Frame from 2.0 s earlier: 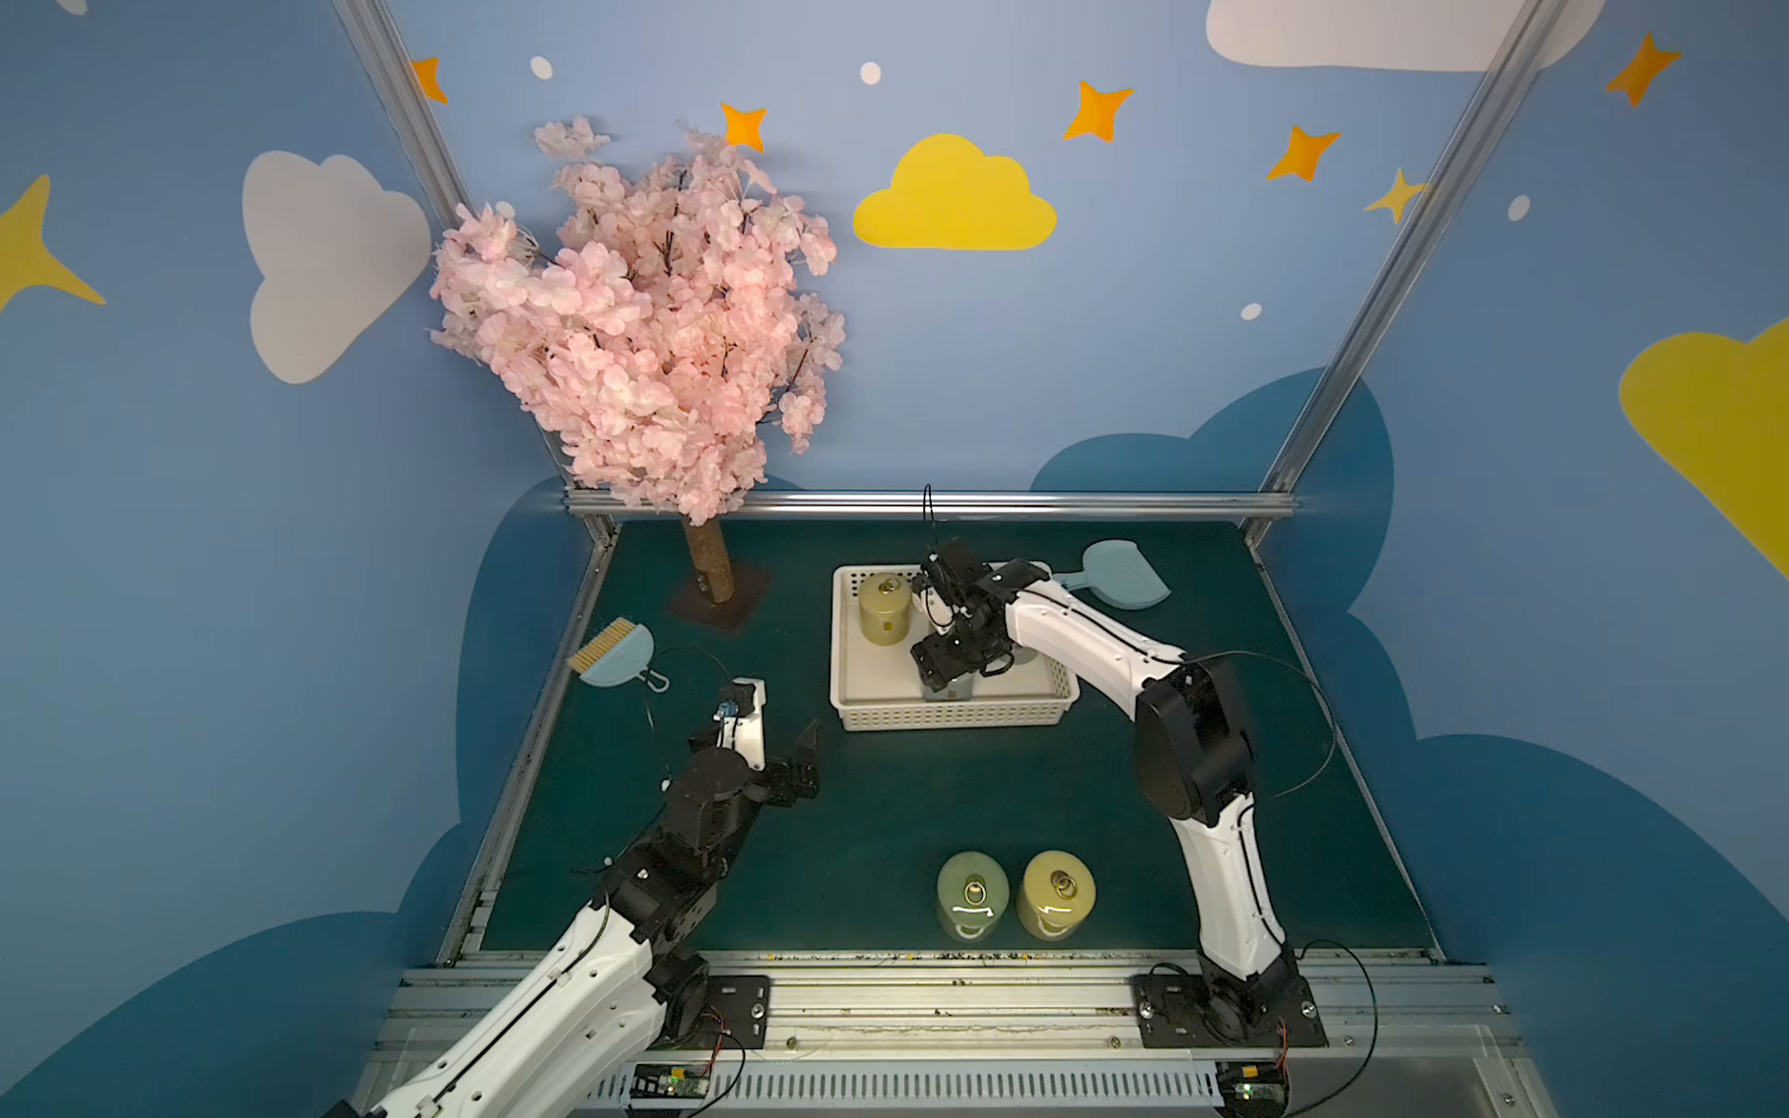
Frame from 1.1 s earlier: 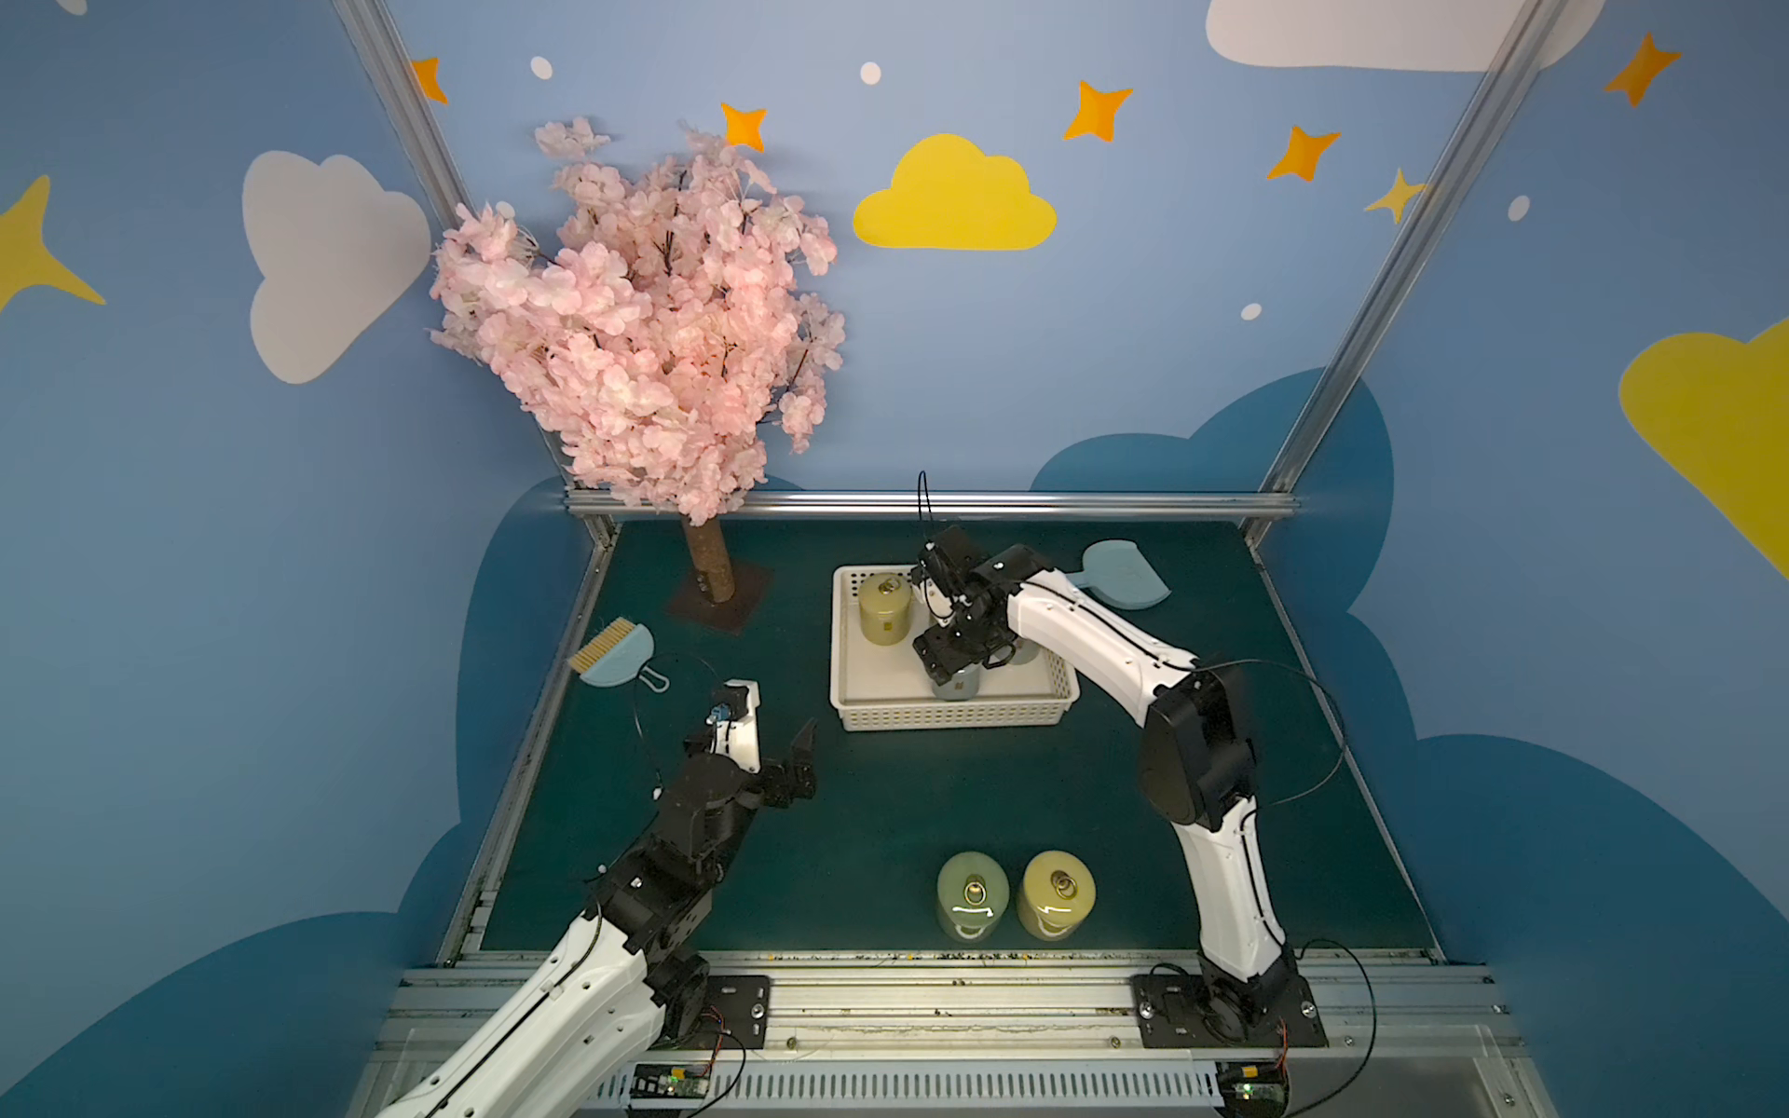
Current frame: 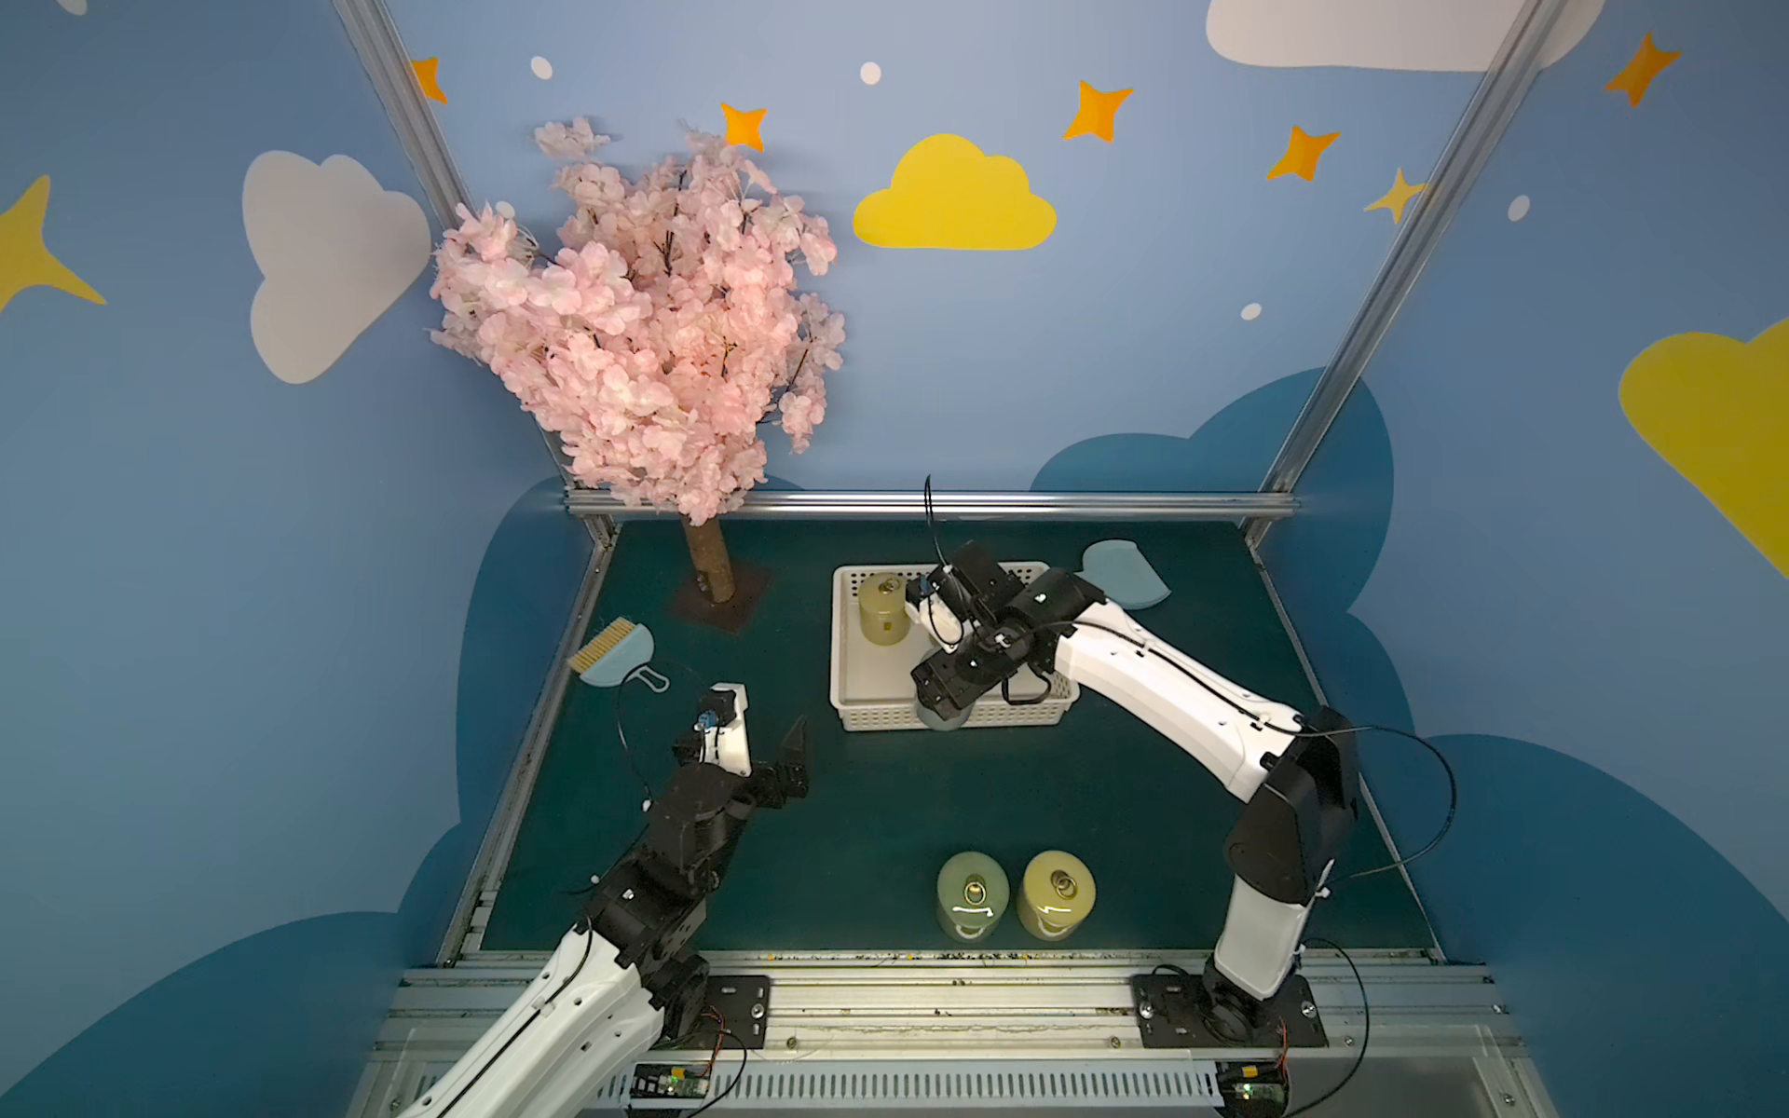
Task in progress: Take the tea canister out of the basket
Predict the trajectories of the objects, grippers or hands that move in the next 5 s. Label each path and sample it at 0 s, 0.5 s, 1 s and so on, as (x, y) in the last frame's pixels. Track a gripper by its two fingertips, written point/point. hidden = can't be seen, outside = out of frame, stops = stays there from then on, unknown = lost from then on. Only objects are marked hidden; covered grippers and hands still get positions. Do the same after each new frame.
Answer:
pale blue tea canister: (942, 696) (908, 763) (892, 811) (879, 849) (872, 880) stops
left gripper: (800, 718)/(797, 741) (797, 718)/(794, 741) (786, 716)/(786, 738) (777, 716)/(777, 738) (769, 716)/(769, 738) (767, 717)/(769, 740) (766, 719)/(769, 742) (770, 721)/(772, 743) (795, 727)/(792, 749) (834, 723)/(823, 745) (835, 710)/(827, 727)
right gripper: (914, 674)/(936, 716) (883, 746)/(908, 785) (867, 802)/(897, 841) (851, 856)/(887, 894) (841, 899)/(883, 936) (841, 904)/(883, 942) (839, 909)/(882, 948) (836, 904)/(881, 947) (867, 836)/(904, 889) (945, 724)/(970, 780) (1018, 654)/(1037, 704)

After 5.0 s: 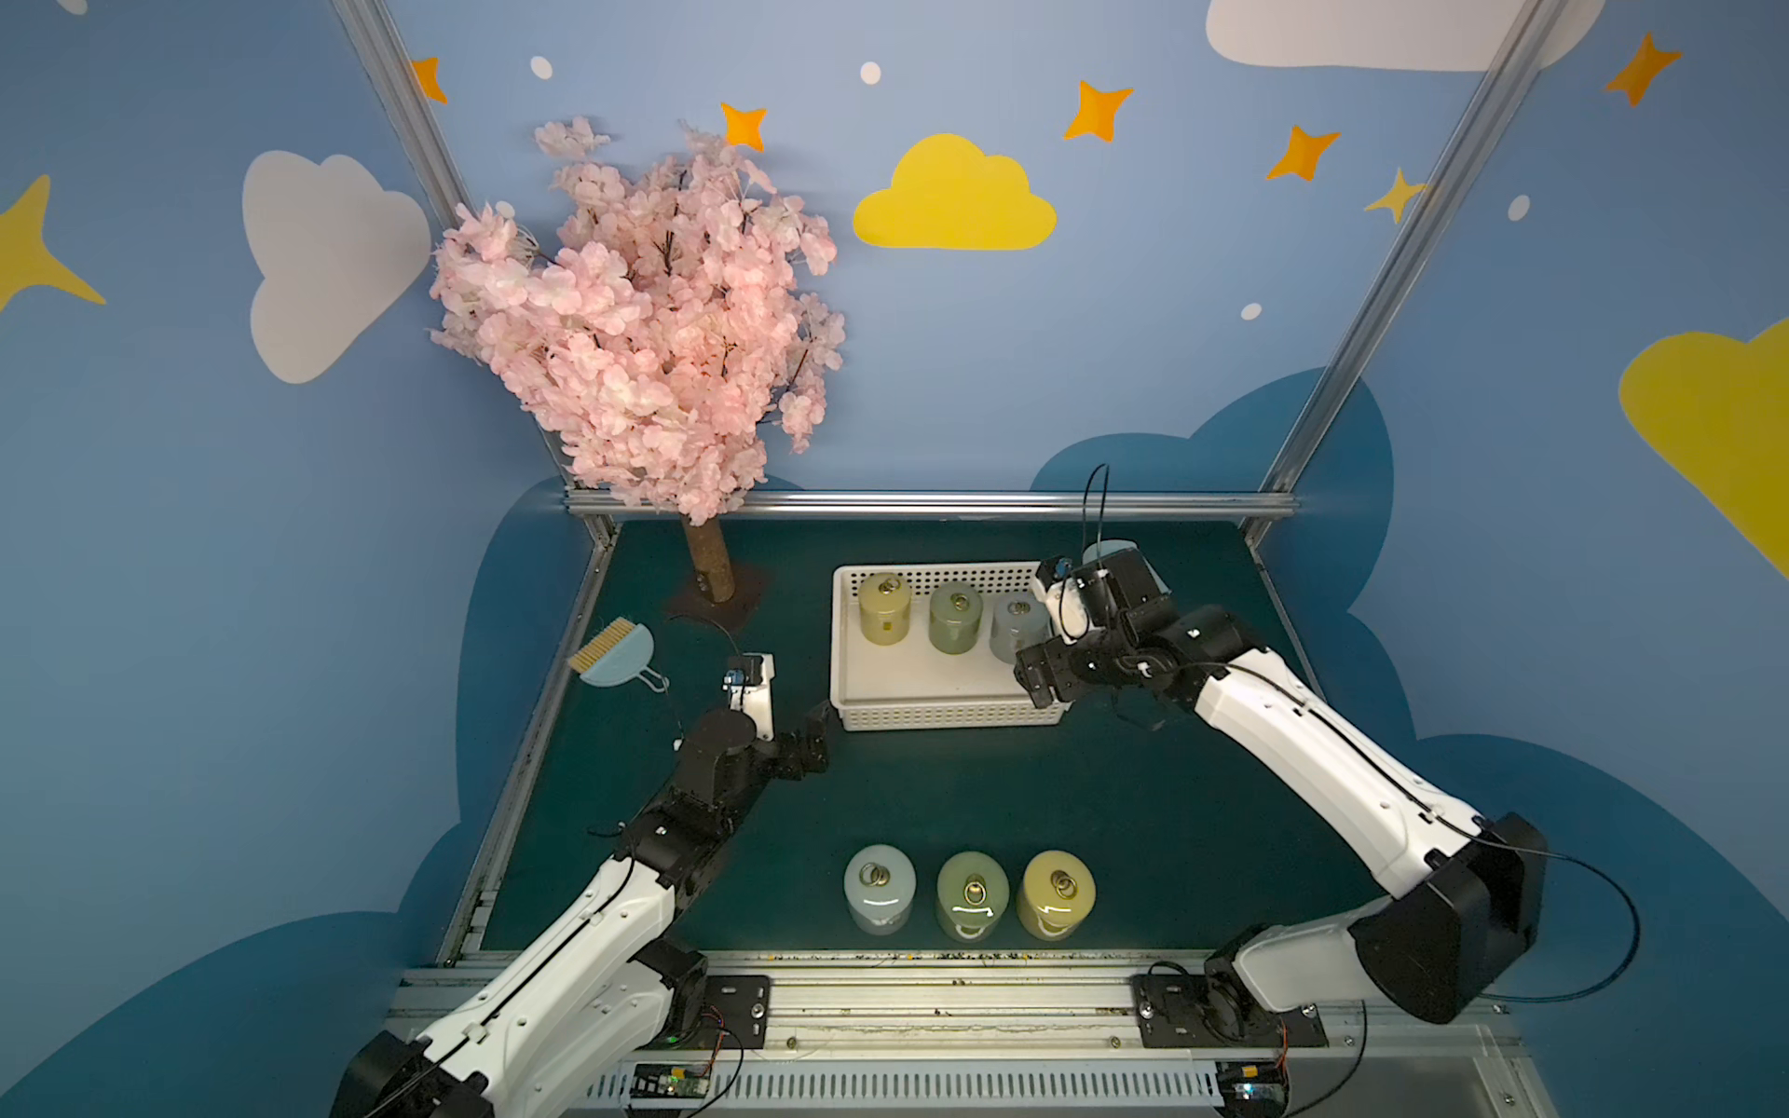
right gripper: (1017, 657)/(1037, 707) (1020, 618)/(1040, 662) (1005, 598)/(1024, 640) (995, 594)/(1015, 636) (991, 599)/(1010, 639) (989, 601)/(1009, 640) (991, 601)/(1009, 640) (992, 602)/(1011, 642) (992, 595)/(1012, 635) (992, 588)/(1012, 630) (989, 615)/(1009, 657)

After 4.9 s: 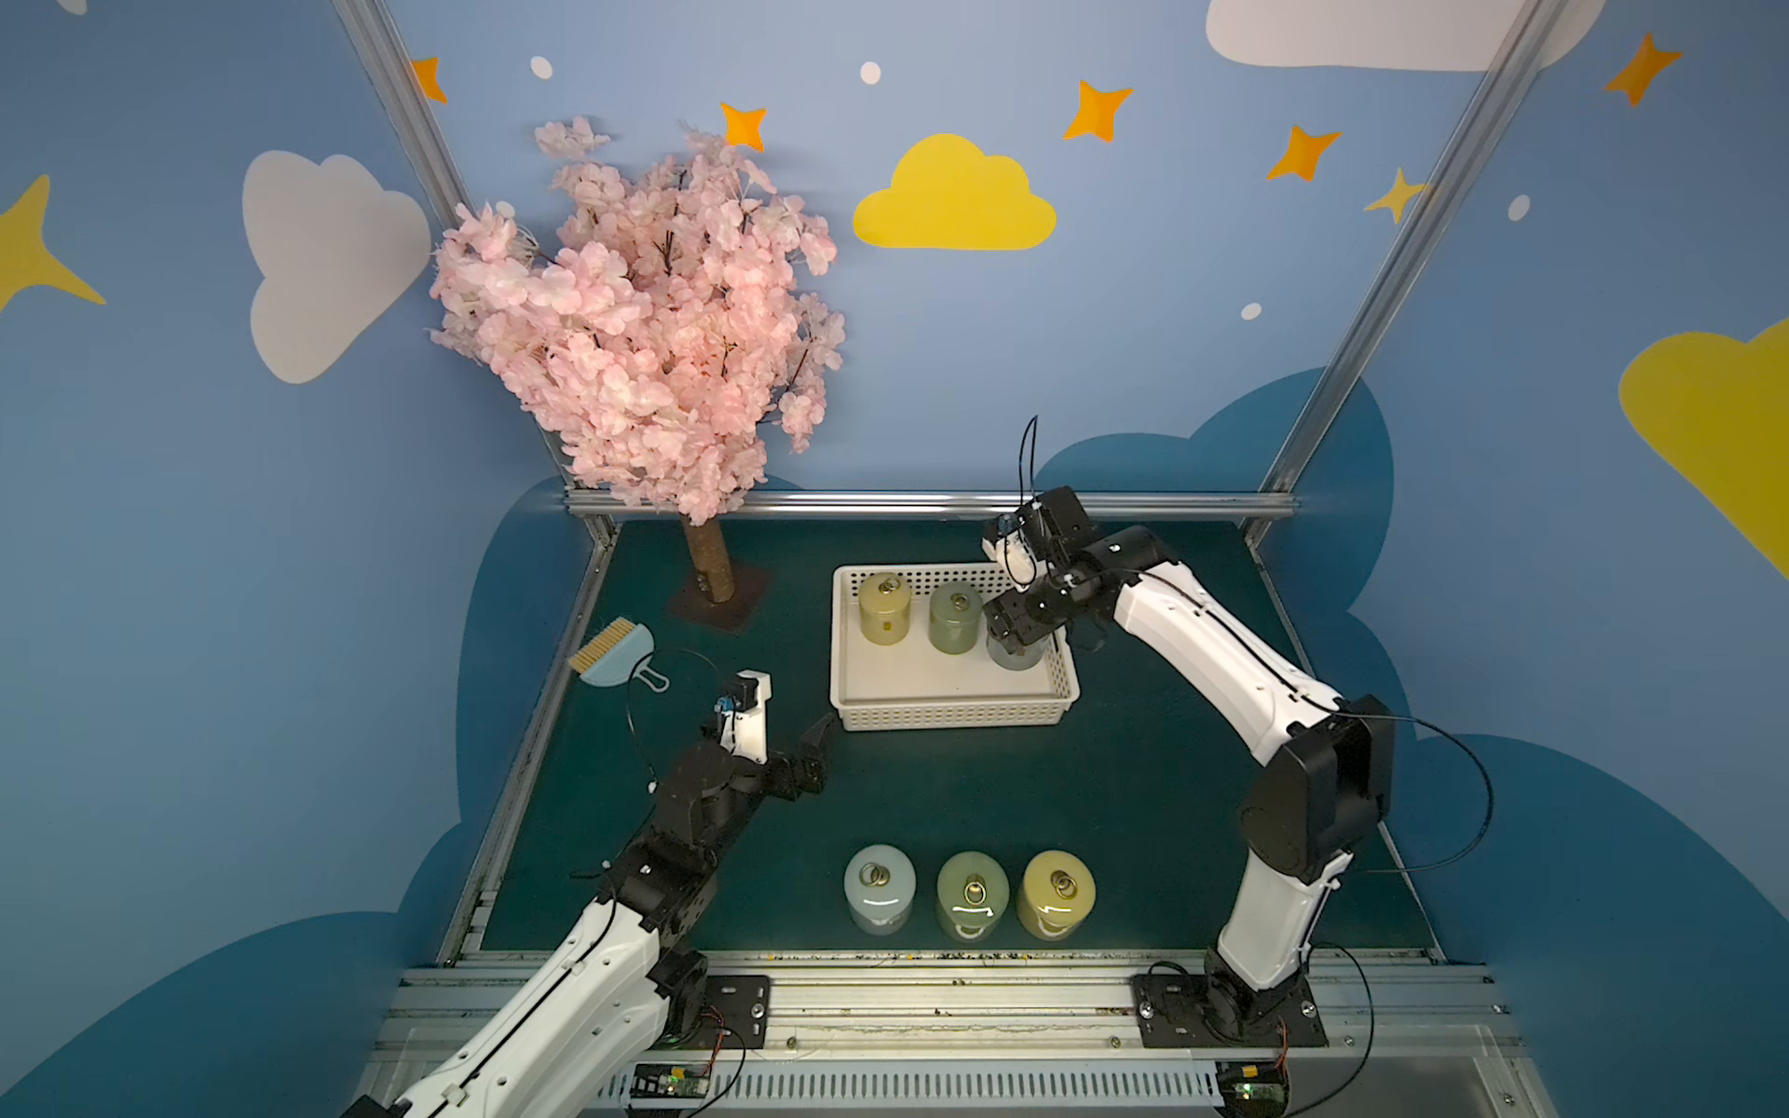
pale blue tea canister: (1015, 634) (1026, 690) (1028, 725) (1030, 760) (1033, 790) (1038, 801) stops
left gripper: (833, 716)/(822, 738) (833, 716)/(822, 738) (833, 716)/(822, 738) (833, 716)/(822, 738) (833, 716)/(822, 738) (833, 716)/(822, 738) (833, 716)/(822, 738) (836, 716)/(824, 738) (844, 706)/(832, 734) (869, 660)/(859, 709) (893, 617)/(887, 665)
right gripper: (987, 607)/(1006, 648) (1001, 668)/(1023, 713) (1004, 701)/(1025, 748) (1007, 734)/(1027, 783) (1009, 762)/(1029, 813) (1011, 773)/(1031, 822) (1010, 779)/(1032, 828) (1003, 771)/(1024, 823) (1001, 752)/(1020, 805) (1029, 721)/(1043, 773) (1045, 732)/(1060, 783)

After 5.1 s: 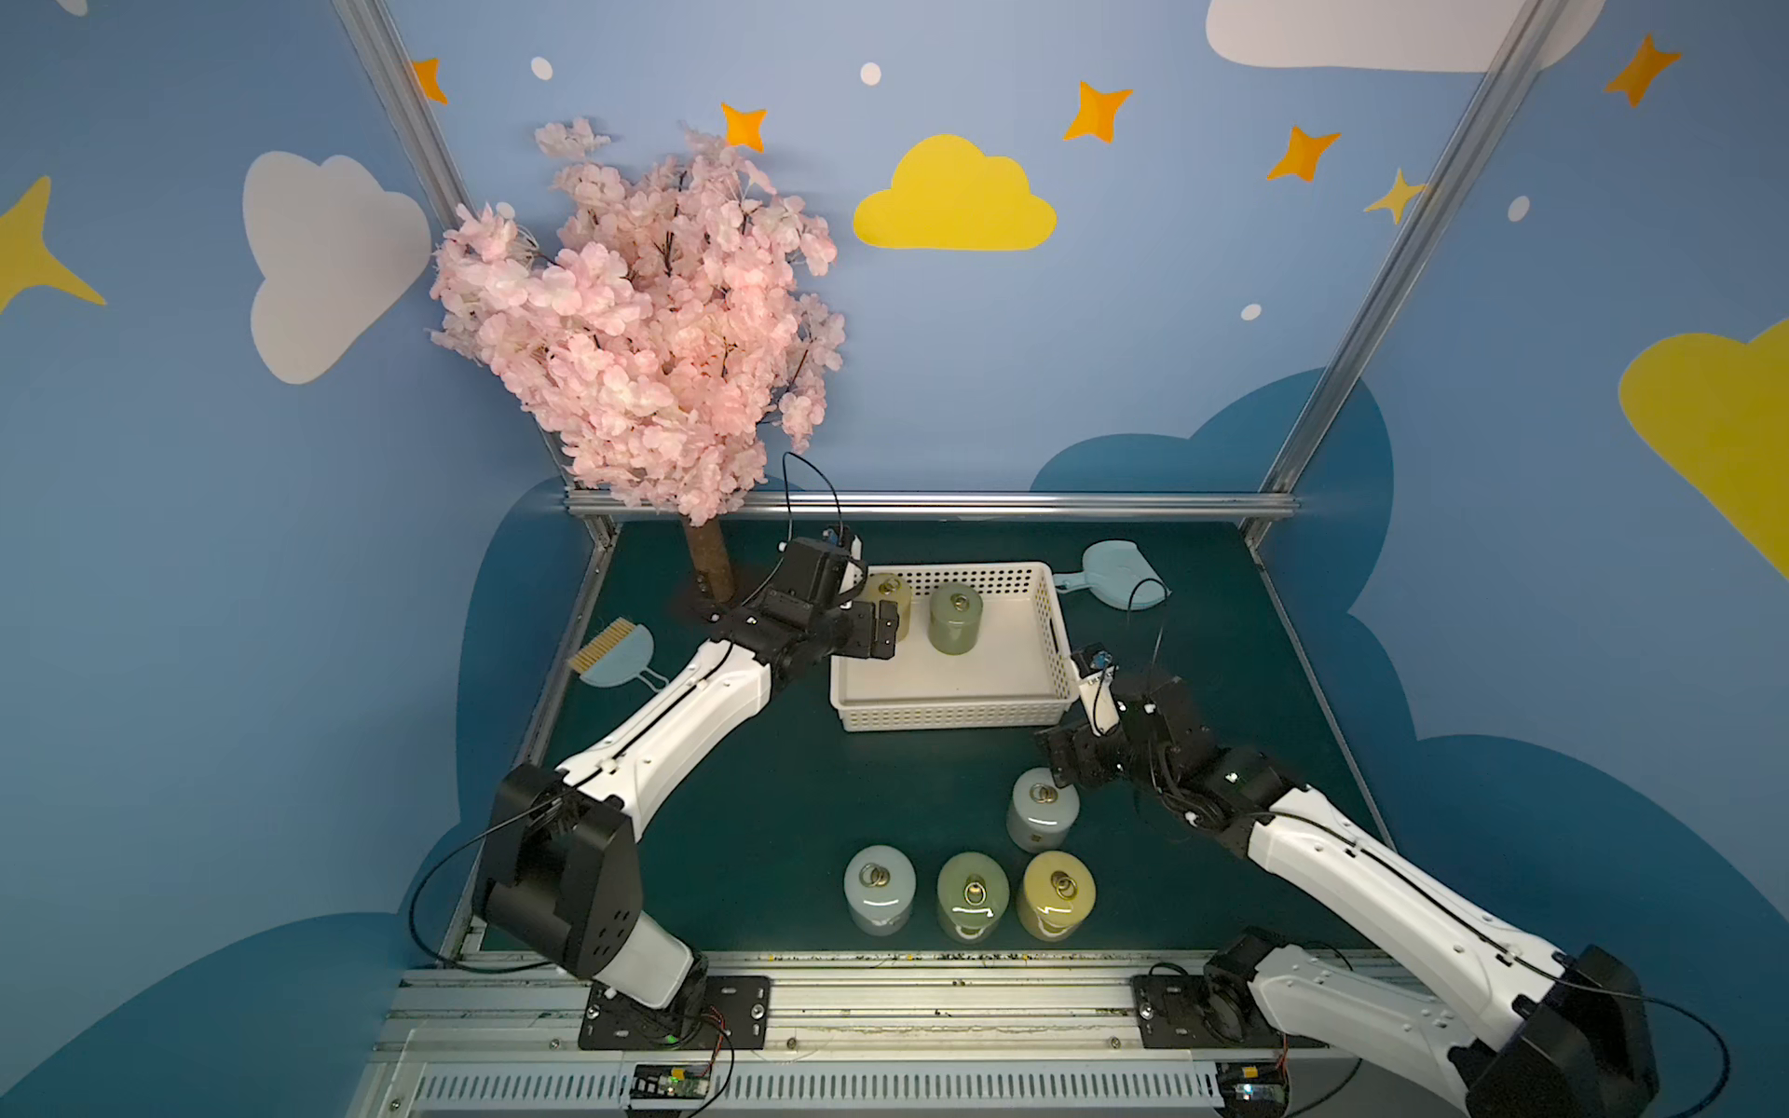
yellow tea canister: (883, 607) (883, 607) (883, 607) (883, 607) (883, 607) (883, 607) (886, 619) (886, 612) (886, 612) (889, 637) (894, 696)
left gripper: (897, 607)/(892, 657) (912, 589)/(906, 635) (919, 584)/(912, 627) (921, 582)/(912, 623) (915, 584)/(906, 623) (914, 584)/(906, 623) (919, 589)/(911, 631) (920, 581)/(911, 626) (920, 581)/(911, 626) (922, 607)/(914, 654) (931, 668)/(917, 718)

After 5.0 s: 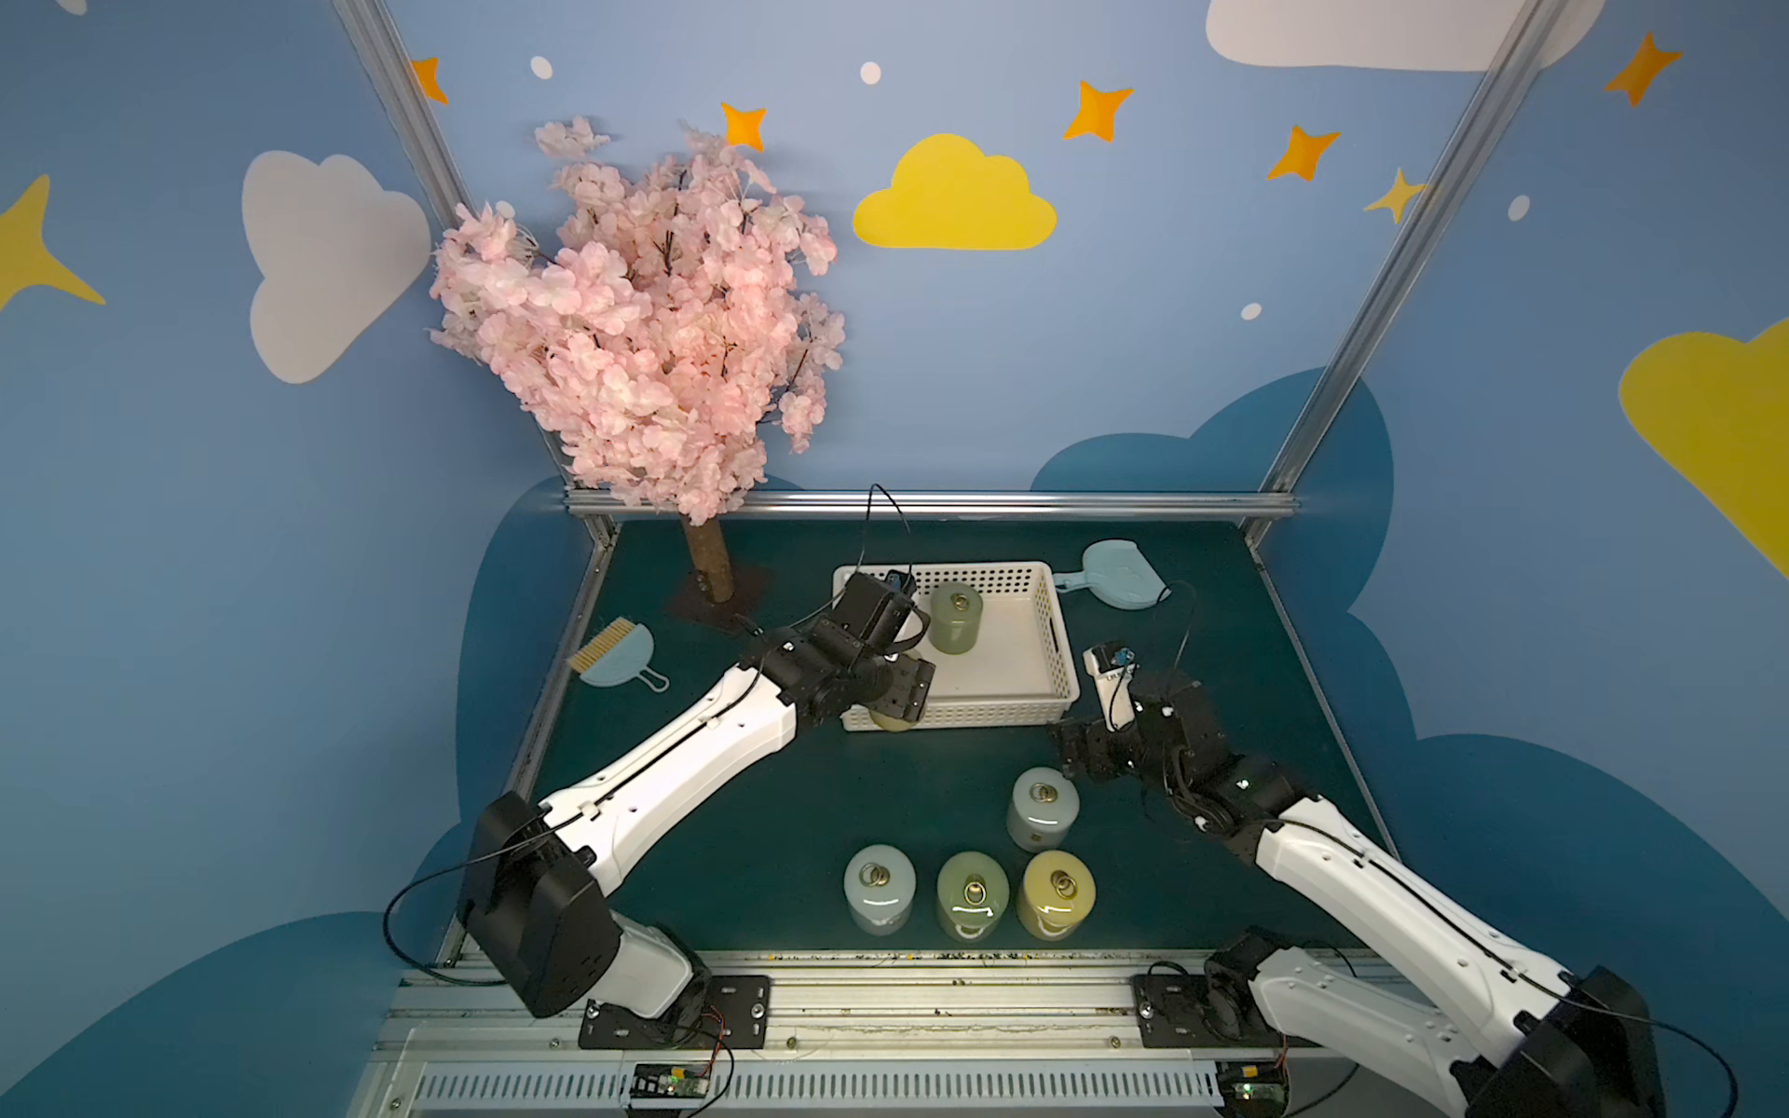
yellow tea canister: (894, 696) (916, 746) (945, 776) (964, 796) stops
left gripper: (931, 668)/(917, 718) (952, 725)/(932, 775) (981, 763)/(954, 808) (1001, 788)/(969, 830) (1006, 795)/(974, 837) (1006, 803)/(976, 845) (1011, 803)/(980, 848) (1023, 781)/(995, 832) (1013, 716)/(991, 772) (992, 641)/(976, 697) (992, 615)/(980, 667)

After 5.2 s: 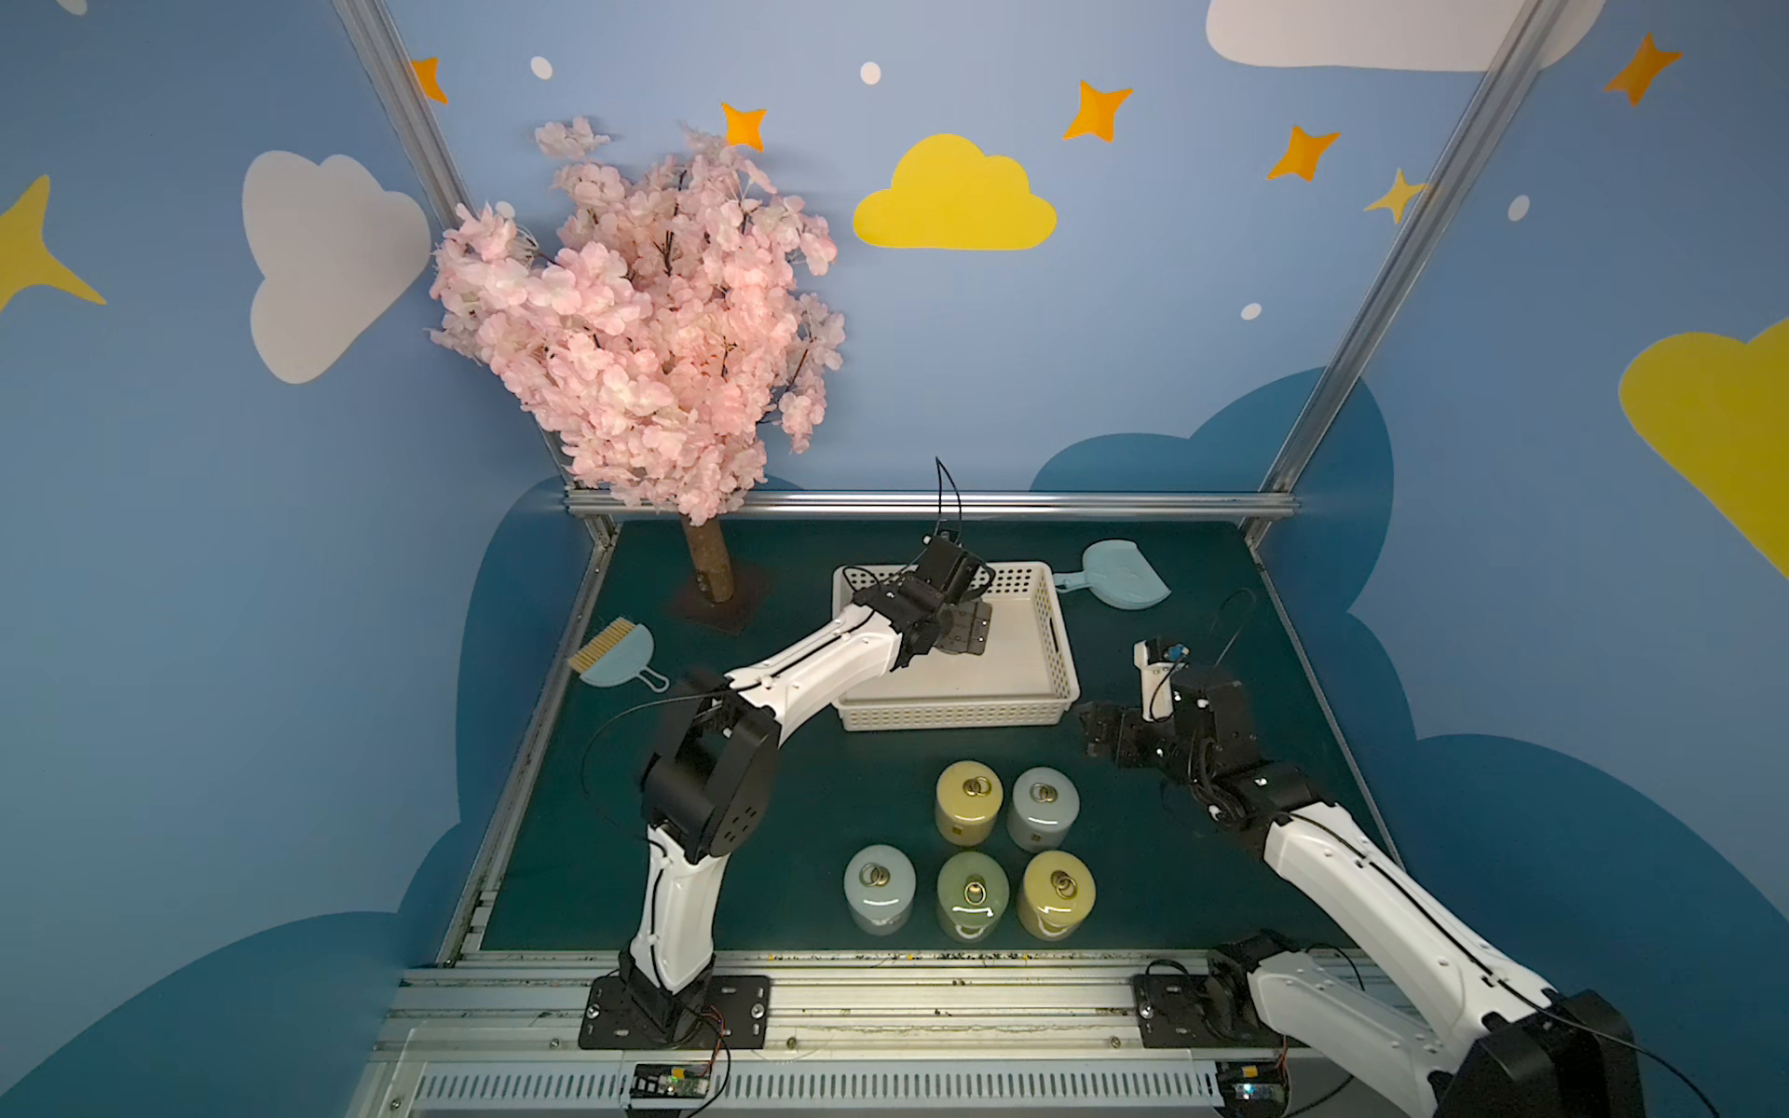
green tea canister: (953, 618) (953, 618) (953, 618) (953, 618) (953, 618) (953, 611) (953, 601) (939, 629) (920, 667) (898, 709) (886, 743)
left gripper: (992, 607)/(981, 657) (995, 593)/(984, 640) (998, 593)/(987, 637) (996, 595)/(982, 640) (992, 595)/(979, 638) (989, 588)/(978, 631) (989, 575)/(978, 620) (976, 602)/(963, 651) (959, 641)/(941, 693) (936, 686)/(915, 739) (914, 727)/(889, 780)

